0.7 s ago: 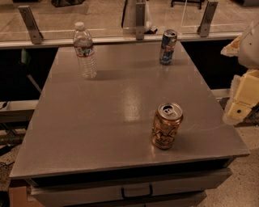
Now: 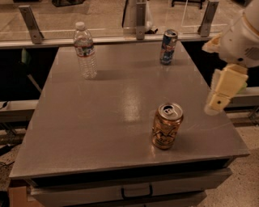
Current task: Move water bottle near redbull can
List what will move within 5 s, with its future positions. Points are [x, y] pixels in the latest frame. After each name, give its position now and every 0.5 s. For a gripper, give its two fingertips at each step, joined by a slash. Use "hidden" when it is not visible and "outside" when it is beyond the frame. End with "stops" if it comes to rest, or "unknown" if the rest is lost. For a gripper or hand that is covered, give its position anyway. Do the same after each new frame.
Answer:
clear plastic water bottle: [85, 52] [85, 52] [85, 52] [85, 52] [85, 52] [85, 52] [85, 52] [85, 52] [88, 49] [97, 42] [122, 39]
robot gripper: [210, 111]/[203, 48] [188, 103]/[183, 44] [166, 94]/[163, 39] [141, 85]/[141, 35] [116, 77]/[125, 32] [98, 72]/[114, 31] [84, 68]/[104, 35] [74, 62]/[85, 42] [78, 56]/[85, 42] [88, 48]/[94, 36] [111, 45]/[120, 34]

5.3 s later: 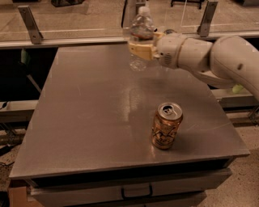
clear plastic water bottle: [141, 40] [167, 43] [171, 43] [179, 40] [188, 36] [188, 39] [189, 42] stops
robot gripper: [129, 46]/[140, 34] [155, 48]/[167, 36] [158, 49]/[171, 37] [167, 45]/[179, 34] [176, 41]/[187, 32] [177, 44]/[188, 34] [177, 47]/[188, 36] [176, 51]/[192, 38] [173, 57]/[205, 36] [178, 56]/[214, 36] [181, 55]/[219, 34]

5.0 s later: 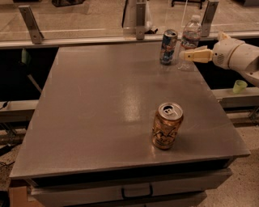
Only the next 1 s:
robot gripper: [181, 55]/[219, 34] [202, 56]/[239, 34] [224, 57]/[257, 34]

